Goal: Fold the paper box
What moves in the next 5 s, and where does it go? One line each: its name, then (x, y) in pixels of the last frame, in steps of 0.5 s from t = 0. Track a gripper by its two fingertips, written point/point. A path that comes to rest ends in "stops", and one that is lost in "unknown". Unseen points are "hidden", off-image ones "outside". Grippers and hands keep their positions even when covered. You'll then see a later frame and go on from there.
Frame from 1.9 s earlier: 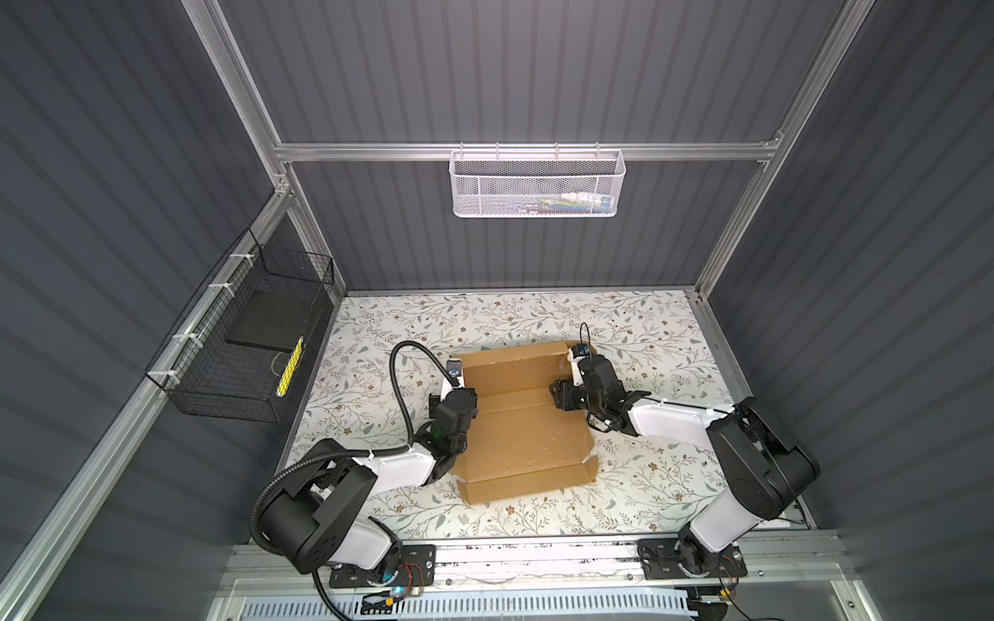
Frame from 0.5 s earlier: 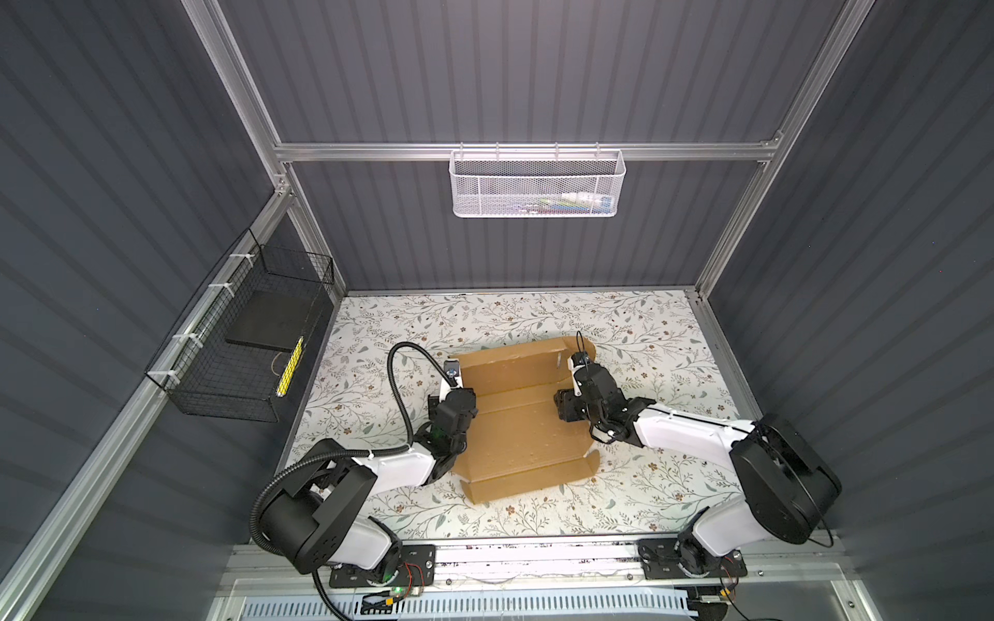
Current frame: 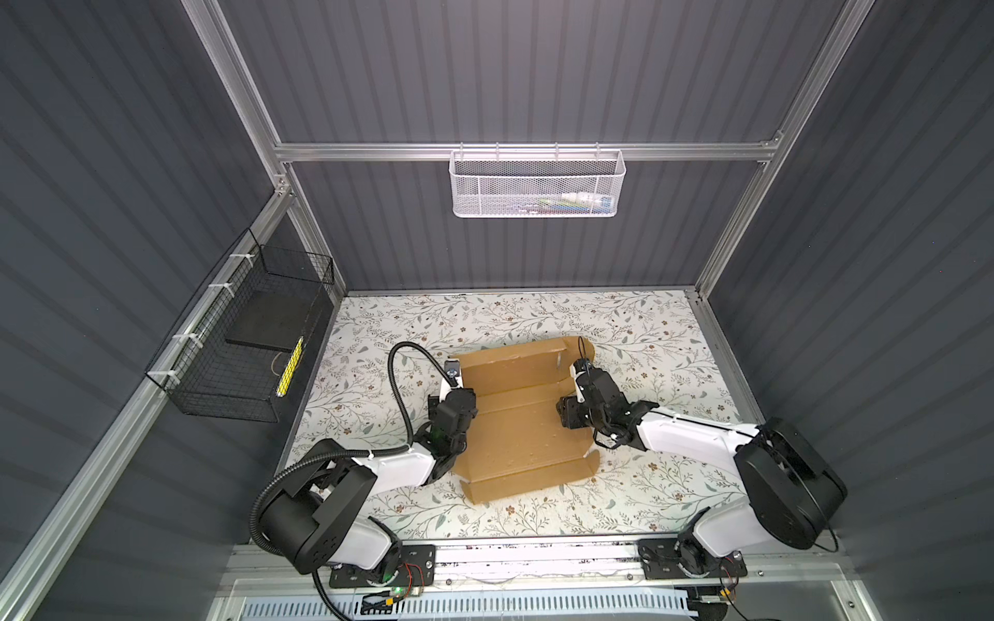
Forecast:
robot's left gripper: (452, 380)/(453, 380) (452, 379)/(453, 379) (452, 379)/(453, 379) (452, 379)/(453, 379) (452, 379)/(453, 379) (453, 378)/(454, 378) (453, 378)/(454, 378) (454, 377)/(455, 377) (457, 371)/(458, 371) (460, 362)/(461, 362) (463, 354)/(464, 354)
robot's right gripper: (557, 405)/(577, 402) (557, 413)/(577, 411) (573, 399)/(592, 398) (588, 368)/(605, 368) (580, 363)/(596, 364) (579, 366)/(588, 366) (580, 362)/(582, 362) (579, 363)/(579, 363) (579, 361)/(579, 361) (585, 359)/(585, 359) (590, 359)/(590, 359)

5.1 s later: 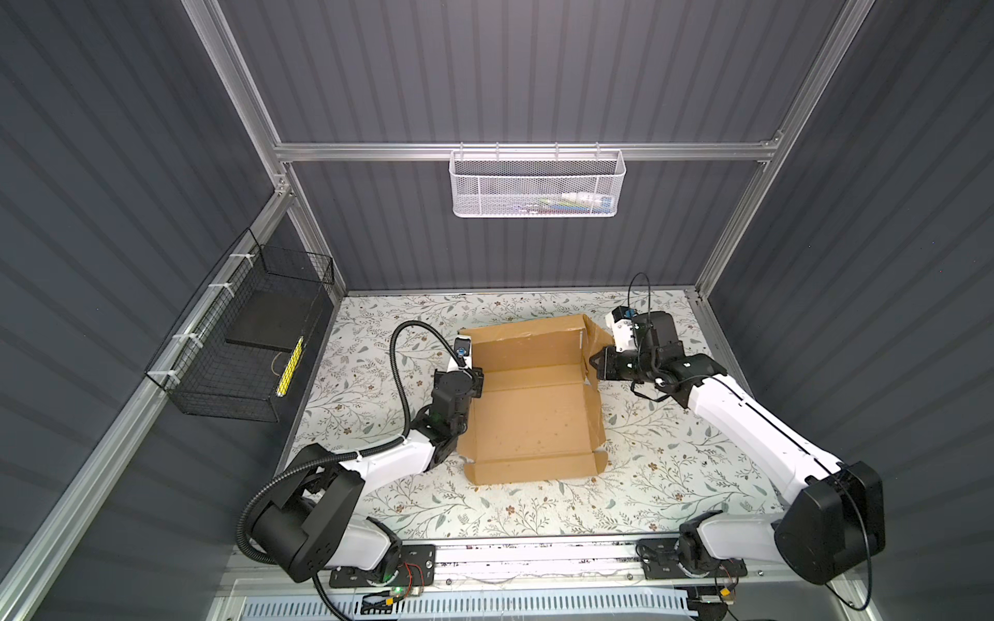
brown cardboard box: (533, 401) (525, 408) (522, 418) stops
robot's left gripper: (463, 354)/(464, 354) (460, 359)/(462, 359) (454, 375)/(455, 375) stops
robot's right gripper: (590, 359)/(590, 359) (583, 370)/(583, 370) (569, 379)/(569, 379) (566, 377)/(566, 377) (568, 376)/(568, 376) (568, 382)/(573, 382) (565, 383)/(577, 382) (566, 377)/(585, 374) (585, 368)/(604, 366) (603, 367)/(621, 368) (592, 371)/(609, 370)

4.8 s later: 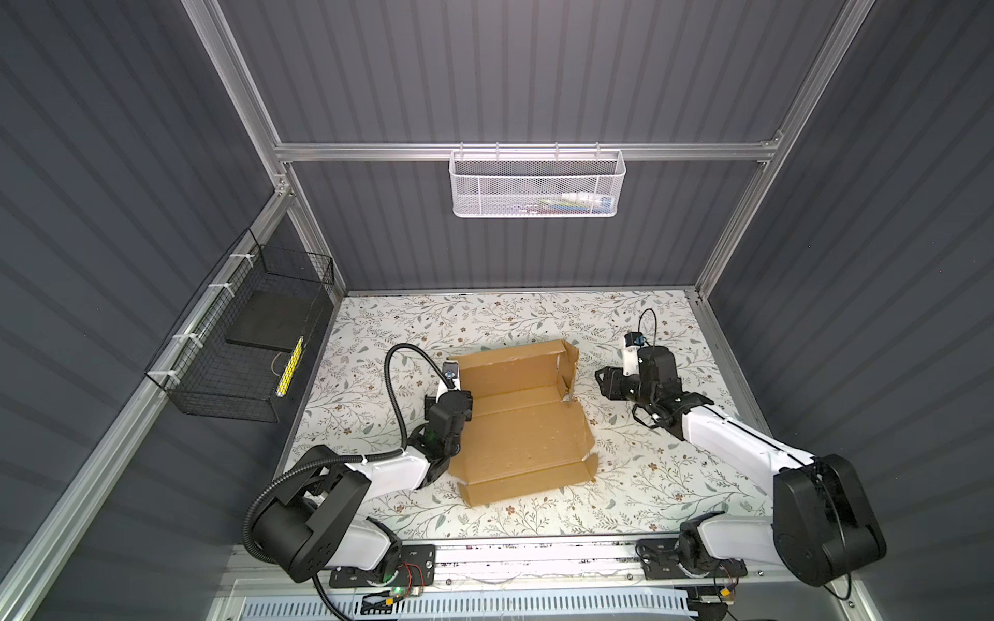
robot's right gripper: (597, 372)/(614, 372) (586, 372)/(603, 370) (578, 373)/(594, 370) (569, 370)/(584, 366) (564, 367)/(577, 363) (557, 367)/(569, 363) (553, 367)/(565, 363) (551, 364)/(564, 361) (554, 363)/(567, 361) (560, 361)/(567, 360) (563, 361)/(566, 361)

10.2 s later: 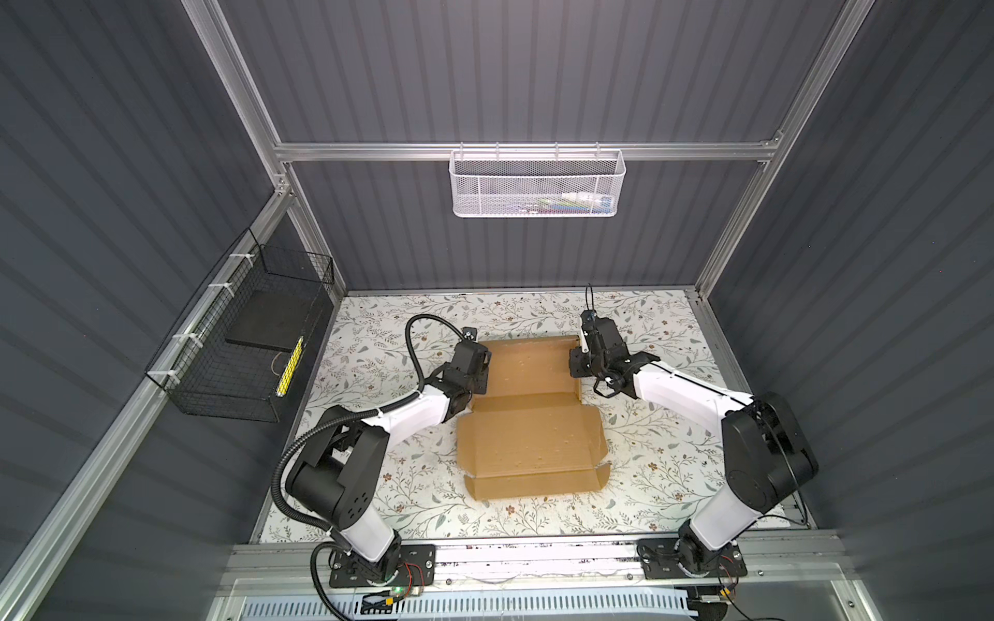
brown cardboard box: (533, 419) (536, 411) (536, 405) (533, 380) (535, 383) (532, 396) (528, 384) (525, 378) stops
robot's left gripper: (471, 369)/(472, 369) (478, 364)/(479, 365) (478, 363)/(479, 363) (476, 382)/(484, 383) (474, 383)/(487, 386) (469, 372)/(489, 375) (452, 346)/(474, 348) (431, 364)/(454, 362) (425, 408)/(446, 404) (423, 424)/(441, 418) (449, 440)/(465, 434)

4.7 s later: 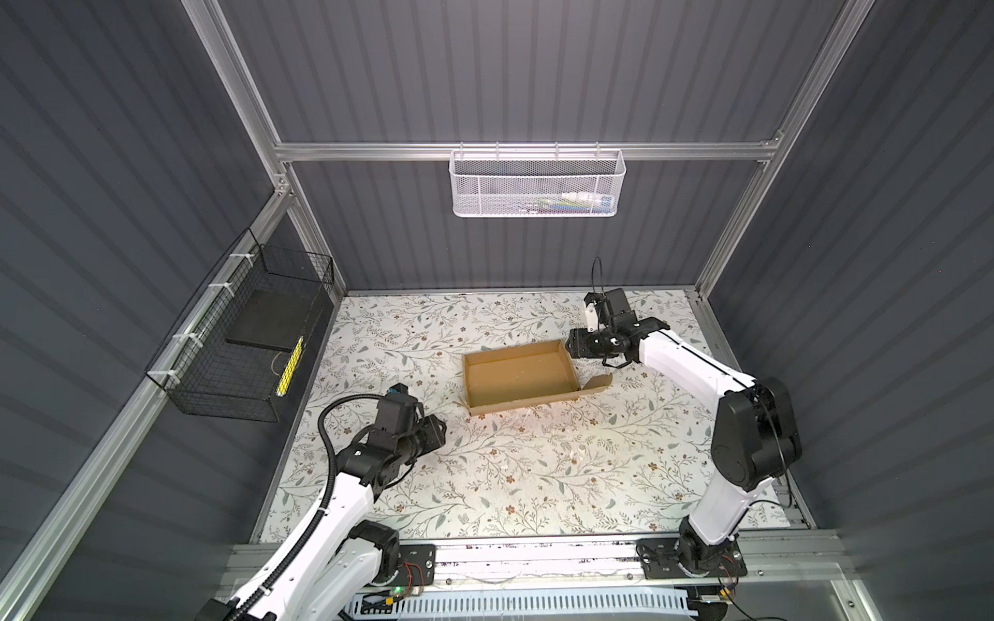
brown cardboard box: (523, 377) (523, 377) (523, 377) (523, 376) (528, 373) (533, 369) (534, 366) (539, 366) stops
robot's left gripper: (429, 434)/(445, 427) (452, 436)/(468, 429) (460, 427)/(474, 420) (461, 425)/(478, 416) (459, 402)/(477, 393) (452, 380)/(470, 371) (457, 368)/(475, 359) (457, 348)/(475, 339) (465, 341)/(482, 333) (468, 357)/(484, 348) (486, 367)/(501, 359)
robot's right gripper: (567, 345)/(587, 344) (570, 344)/(590, 342) (564, 354)/(582, 351) (562, 368)/(579, 364) (562, 372)/(578, 369) (557, 375)/(572, 371) (550, 378)/(564, 373) (539, 383)/(553, 378) (535, 378)/(549, 373) (553, 373)/(568, 369) (560, 389)/(575, 386)

